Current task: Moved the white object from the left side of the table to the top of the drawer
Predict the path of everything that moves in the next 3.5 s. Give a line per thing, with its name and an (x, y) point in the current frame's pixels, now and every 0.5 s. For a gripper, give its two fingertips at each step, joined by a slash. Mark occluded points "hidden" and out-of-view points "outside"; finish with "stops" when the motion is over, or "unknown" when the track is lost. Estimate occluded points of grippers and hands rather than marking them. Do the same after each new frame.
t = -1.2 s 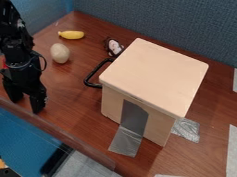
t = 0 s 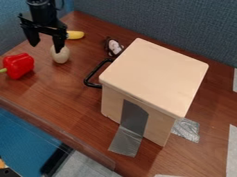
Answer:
off-white round potato: (60, 53) (58, 53) (55, 53) (60, 47) (70, 39) (112, 40) (144, 57) (150, 66)
black robot gripper: (34, 45)/(58, 52) (38, 49)/(61, 53) (41, 52)/(64, 55) (49, 48)/(72, 51) (60, 41)/(83, 45) (100, 40)/(127, 47) (130, 54)/(159, 65) (136, 56)/(166, 69)

